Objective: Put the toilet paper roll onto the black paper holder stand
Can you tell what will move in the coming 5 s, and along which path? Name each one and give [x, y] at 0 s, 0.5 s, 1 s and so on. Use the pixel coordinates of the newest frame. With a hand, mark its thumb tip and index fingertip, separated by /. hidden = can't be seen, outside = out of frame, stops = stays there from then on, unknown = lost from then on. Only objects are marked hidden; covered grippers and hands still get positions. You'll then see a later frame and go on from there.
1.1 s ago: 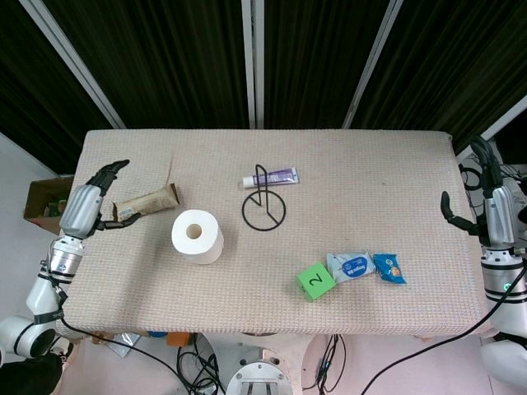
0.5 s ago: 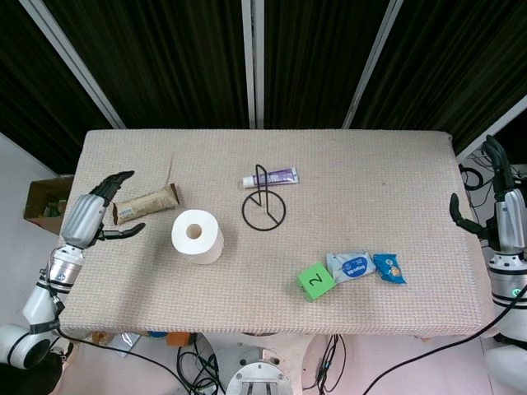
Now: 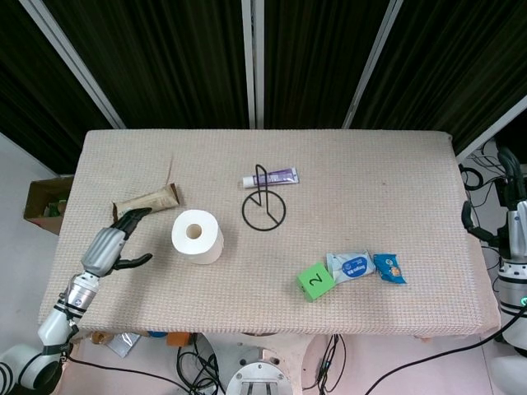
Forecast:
white toilet paper roll: [198, 237] [198, 237] [198, 237] [198, 237] [192, 216] [190, 165] [216, 137] [242, 148] [251, 155] [253, 159] [256, 169]
left robot hand: [152, 255]/[152, 209] [184, 263]/[178, 210] [201, 262]/[196, 208] [201, 259]/[199, 207] [196, 239]/[196, 190] [195, 192]/[192, 134] [221, 164]/[219, 100] [246, 173]/[248, 111] [254, 179]/[258, 119] [256, 184]/[263, 127] [258, 193]/[266, 138]
right robot hand: [467, 201]/[500, 152] [470, 201]/[503, 153] [480, 197]/[511, 150] [480, 197]/[511, 152] [483, 197]/[515, 151] [486, 195]/[521, 147] [489, 190]/[524, 145] [489, 192]/[524, 146] [495, 193]/[525, 149] stops

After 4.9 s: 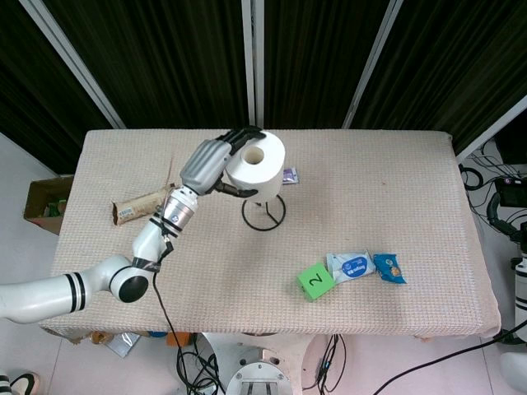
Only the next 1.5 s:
white toilet paper roll: [255, 166] [257, 179] [267, 197] [268, 198]
left robot hand: [258, 191]/[266, 136] [258, 201]/[266, 145] [254, 189]/[263, 136] [212, 188]/[217, 135]
right robot hand: [497, 193]/[525, 151] [498, 194]/[525, 153] [481, 201]/[525, 165] [485, 210]/[525, 177]

